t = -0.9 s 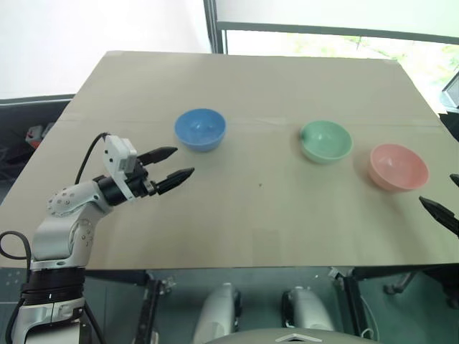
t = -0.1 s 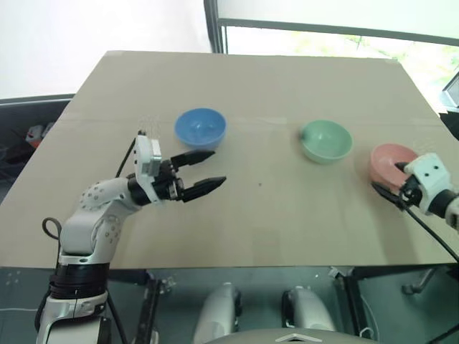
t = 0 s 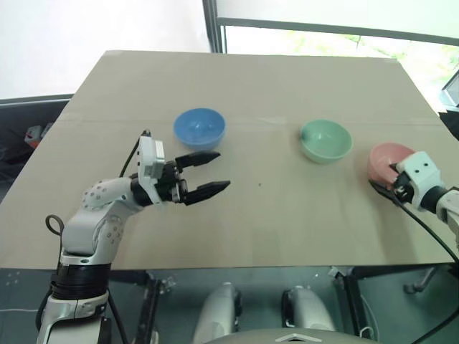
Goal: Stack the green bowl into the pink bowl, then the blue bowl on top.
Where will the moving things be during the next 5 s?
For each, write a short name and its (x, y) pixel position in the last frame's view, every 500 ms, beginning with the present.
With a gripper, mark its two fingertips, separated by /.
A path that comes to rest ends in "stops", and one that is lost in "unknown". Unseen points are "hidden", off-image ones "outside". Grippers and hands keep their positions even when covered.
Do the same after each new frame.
pink bowl: (396, 166) (334, 173) (278, 176) (268, 175) stops
green bowl: (326, 141) (326, 141) (326, 141) (326, 141) (324, 139) (295, 150) (265, 161) (267, 166) (269, 170) stops
blue bowl: (200, 129) (200, 129) (200, 129) (200, 129) (200, 129) (200, 129) (200, 129) (200, 129) (200, 129) (211, 129) (266, 129)
left gripper: (221, 153)/(231, 182) (216, 160)/(226, 187) (212, 163)/(224, 189) (212, 166)/(224, 191) (214, 163)/(227, 189) (214, 166)/(227, 191) (214, 169)/(227, 193) (208, 158)/(219, 180) (199, 142)/(210, 162) (208, 136)/(215, 150) (267, 149)/(274, 159)
right gripper: (389, 166)/(368, 180) (328, 183)/(312, 194) (271, 191)/(262, 200) (296, 148)/(285, 178) (316, 150)/(305, 168) (290, 164)/(279, 178) (265, 178)/(252, 188) (281, 171)/(268, 187) (300, 161)/(286, 183) (317, 156)/(302, 182) (329, 156)/(312, 180)

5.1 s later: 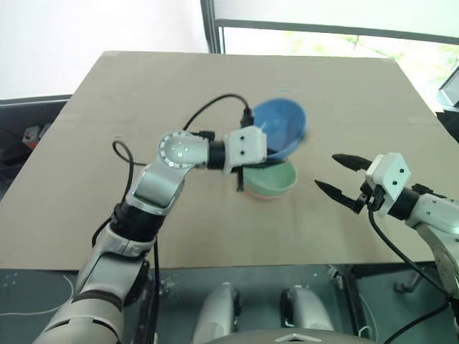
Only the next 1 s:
blue bowl: (278, 129) (273, 160) (273, 162)
left gripper: (278, 151)/(285, 161) (268, 106)/(283, 138) (208, 150)/(228, 169)
right gripper: (331, 156)/(314, 180) (334, 158)/(316, 182) (341, 176)/(326, 199)

